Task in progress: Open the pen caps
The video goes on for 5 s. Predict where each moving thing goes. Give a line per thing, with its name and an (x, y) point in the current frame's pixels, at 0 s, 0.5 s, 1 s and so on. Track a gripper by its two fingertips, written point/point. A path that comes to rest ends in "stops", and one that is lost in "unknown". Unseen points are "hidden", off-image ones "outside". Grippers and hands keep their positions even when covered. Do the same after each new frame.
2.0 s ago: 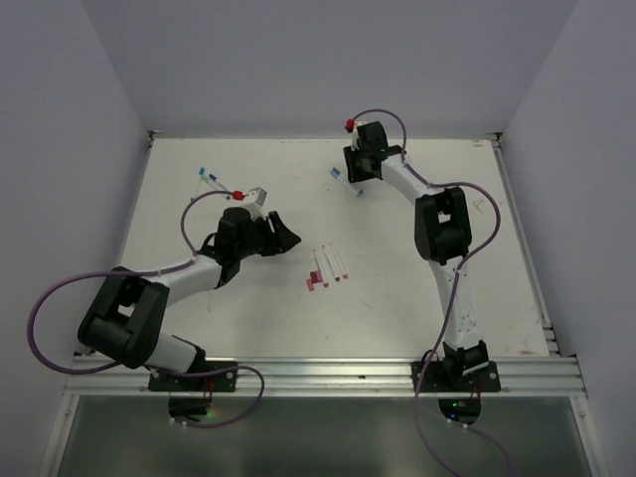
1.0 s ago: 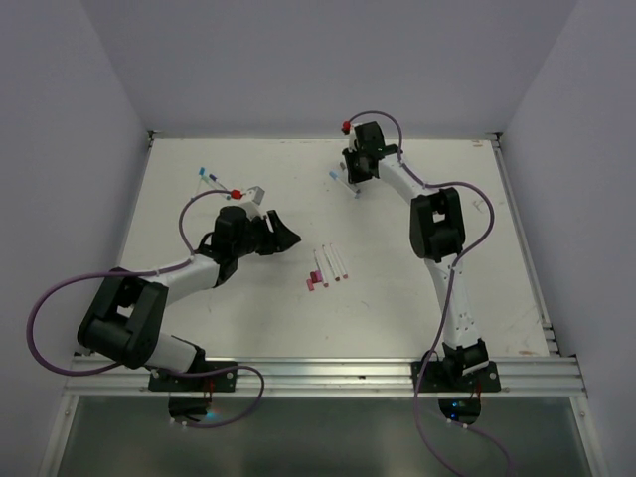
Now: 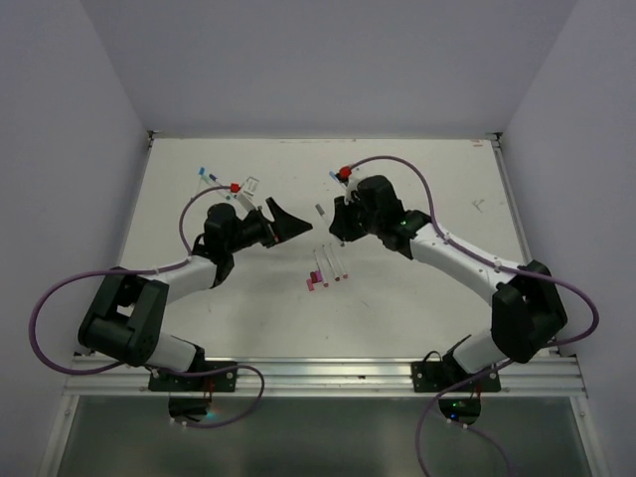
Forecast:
white pen with grey end: (332, 228) (315, 253) (313, 253) (311, 254) (311, 254) (308, 252) (305, 249) hidden (354, 258) (351, 260) (349, 260)
grey pen cap: (320, 210) (303, 236) (301, 236) (299, 237) (299, 237) (296, 234) (292, 229) (289, 241) (298, 283) (302, 292) (308, 296)
robot's left gripper: (297, 231)/(310, 225) (298, 240)/(307, 231) (300, 238)/(304, 231) (301, 237)/(303, 232) (301, 234)/(301, 233) (301, 234)/(301, 233) (291, 216)/(291, 215) (286, 245)/(286, 245) (301, 283)/(302, 283) (301, 289)/(303, 288) (299, 288)/(306, 285)
robot's right gripper: (332, 228)/(334, 227) (314, 252)/(316, 251) (311, 254)/(313, 252) (309, 257)/(312, 256) (308, 258)/(311, 257) (303, 257)/(307, 255) (300, 269)/(302, 268) (345, 253)/(347, 252) (353, 257)/(355, 256) (346, 259)/(351, 257) (344, 259)/(351, 256)

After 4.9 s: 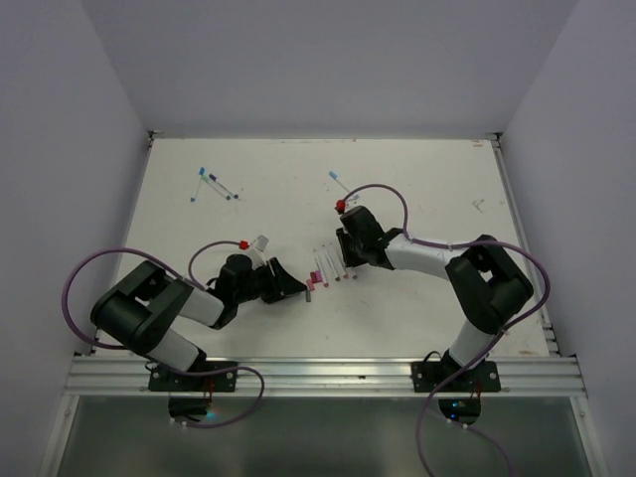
white pen with light blue end: (345, 186) (345, 186) (345, 186) (345, 186) (344, 186) (344, 186) (345, 227) (334, 259) (321, 275) (317, 279) (316, 277)
light blue pen cap: (333, 175) (333, 175) (333, 175) (333, 175) (333, 175) (336, 173) (335, 209) (323, 238) (309, 255) stops
robot's left gripper: (299, 289)/(306, 286) (291, 278)/(301, 275) (274, 258)/(289, 255) (277, 254)/(291, 251) (277, 251)/(289, 249) (277, 251)/(289, 249) (283, 249)/(294, 247) (295, 253)/(302, 250) (306, 254)/(311, 250) stops
robot's right gripper: (345, 258)/(351, 256) (339, 232)/(350, 228) (343, 183)/(355, 180) (343, 187)/(354, 184) (344, 190)/(350, 188) (345, 190)/(347, 189) (349, 229)/(351, 228) (337, 265)/(340, 264) (320, 281)/(322, 280) stops

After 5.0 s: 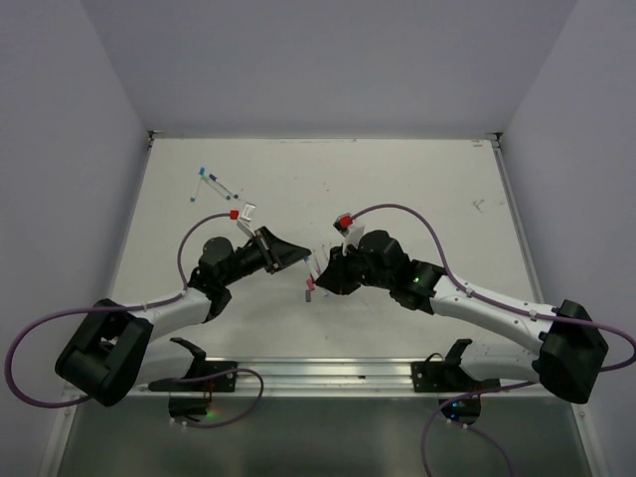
white pen with light blue end: (316, 277) (316, 275) hidden hidden (315, 218) (317, 219) (309, 223) (306, 225) stops
light blue pen cap: (305, 258) (306, 256) (302, 245) (299, 237) (300, 252) (297, 241) (295, 243) stops
robot's left gripper: (308, 251)/(310, 250) (310, 250)/(310, 249) (307, 241)/(307, 241) (298, 232)/(298, 232) (302, 249)/(303, 248) (298, 236)/(299, 235) (297, 240)/(298, 239) (295, 240)/(301, 236) (294, 239)/(303, 233) (290, 237)/(301, 229) (286, 236)/(300, 229)
robot's right gripper: (317, 280)/(320, 279) (310, 279)/(316, 276) (311, 280)/(314, 279) (324, 271)/(327, 270) (309, 222)/(311, 221) (312, 222)/(314, 221) (302, 225)/(304, 224) stops

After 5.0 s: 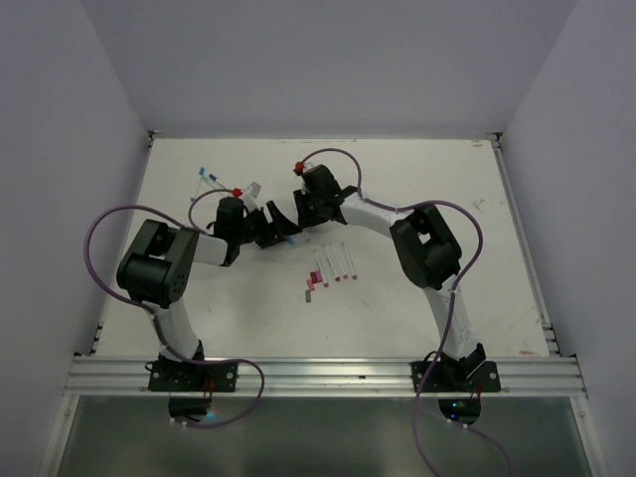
robot's left gripper: (287, 236)/(300, 229) (292, 234)/(304, 230) (281, 220)/(295, 216) (228, 208)/(239, 198) (195, 174)/(209, 164) (181, 178)/(193, 174) (187, 194)/(197, 191) (190, 192)/(200, 190) (186, 193)/(195, 191) (186, 191)/(192, 190) (185, 196)/(195, 194)
robot's right gripper: (300, 223)/(307, 221) (304, 222)/(311, 220) (305, 222)/(312, 220) (312, 214)/(319, 212) (318, 224)/(325, 222) (312, 225)/(319, 222) (309, 225)/(315, 223) (309, 223)/(315, 220) (309, 223)/(316, 220) (309, 218)/(316, 216) (310, 216)/(316, 214)

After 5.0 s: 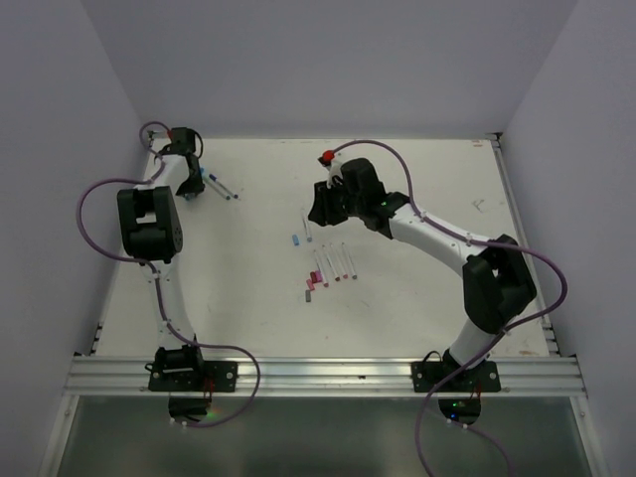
white pen with bright blue end: (195, 185) (195, 186) (196, 191) (196, 186) (260, 222) (273, 213) (279, 220) (283, 228) (284, 237) (280, 239) (280, 248)
bright blue pen cap: (201, 171) hidden hidden (193, 169) (259, 202) (271, 192) (277, 199) (280, 207) (280, 215) (276, 217) hidden
robot's left gripper: (186, 196)/(195, 194) (190, 197)/(195, 196) (194, 200)/(197, 200) (197, 201)/(199, 200) (259, 235)/(261, 235) (274, 230)/(275, 229) (276, 232)/(280, 231) (275, 213)/(282, 213) (276, 215)/(284, 215) (277, 215)/(283, 215) (275, 215)/(276, 215)
robot's right gripper: (310, 216)/(316, 214) (310, 213)/(317, 211) (311, 214)/(318, 211) (308, 218)/(315, 216) (277, 223)/(283, 222) (270, 224)/(275, 223) (271, 225)/(272, 225) (280, 246)/(281, 245) (279, 247)/(280, 247) (274, 249)/(275, 248) (272, 250)/(274, 249)

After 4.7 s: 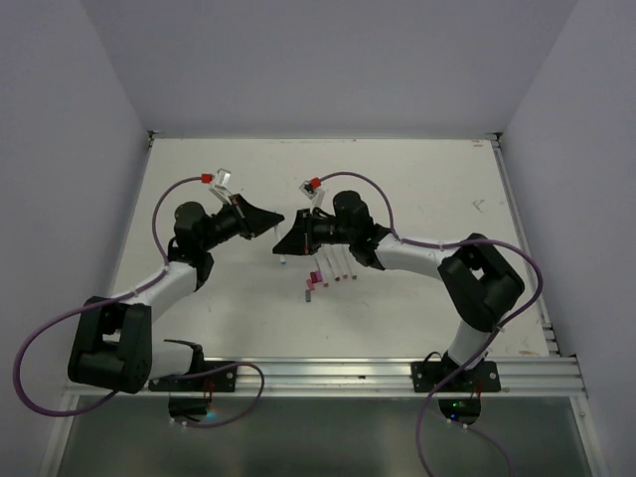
white pen with bright blue end: (278, 241) (281, 254) (322, 220) (315, 221) stops
bright blue pen cap: (274, 219) hidden hidden hidden (288, 256) stops
robot's left gripper: (281, 216)/(282, 216) (255, 200)/(256, 199) (266, 219)/(268, 218) (286, 236)/(289, 235) (286, 241)/(291, 238) (273, 220)/(286, 213) (239, 200)/(255, 186) (219, 191)/(234, 177) (212, 185)/(225, 171) (214, 196)/(221, 189) (212, 198)/(220, 190)
robot's right gripper: (274, 250)/(276, 249) (280, 262)/(283, 260) (319, 226)/(322, 226) (313, 225)/(316, 224) (312, 225)/(315, 224) (311, 225)/(316, 224) (310, 224)/(316, 223) (309, 212)/(316, 211) (314, 217)/(320, 216) stops

